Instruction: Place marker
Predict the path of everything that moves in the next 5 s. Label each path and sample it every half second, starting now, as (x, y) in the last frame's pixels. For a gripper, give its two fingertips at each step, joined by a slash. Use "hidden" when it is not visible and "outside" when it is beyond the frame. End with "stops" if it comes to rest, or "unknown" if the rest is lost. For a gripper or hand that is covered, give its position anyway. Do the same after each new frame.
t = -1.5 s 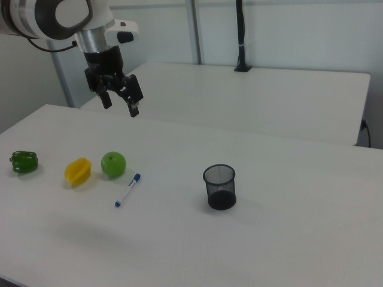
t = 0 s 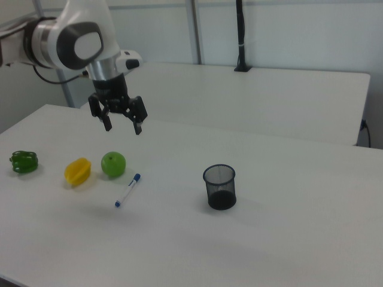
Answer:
blue and white marker: (128, 190) (128, 190) (128, 190) (128, 190) (129, 190) (130, 190) (135, 181) (148, 160) (172, 147) (199, 139) (221, 148)
gripper: (139, 134)/(112, 130) (150, 161)/(126, 157) (152, 171)/(129, 167) (149, 180)/(130, 178) (142, 182)/(127, 181) (138, 186)/(133, 186) (141, 183)/(137, 182) (157, 154)/(153, 153) (175, 134)/(171, 133) (209, 126)/(204, 125) (233, 141)/(229, 139)

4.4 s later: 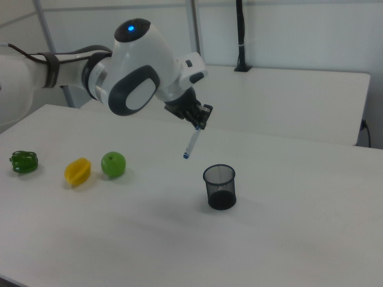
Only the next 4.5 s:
blue and white marker: (195, 137) (217, 147) (226, 155) (224, 163) (223, 170) (221, 178) (221, 182) stops
gripper: (204, 126)/(199, 125) (231, 139)/(227, 137) (238, 146)/(234, 145) (232, 156)/(228, 154) (232, 158)/(227, 156) (236, 159)/(218, 152) (235, 155)/(211, 147) (216, 146)/(190, 137) (186, 146)/(158, 137) (146, 127)/(121, 114)

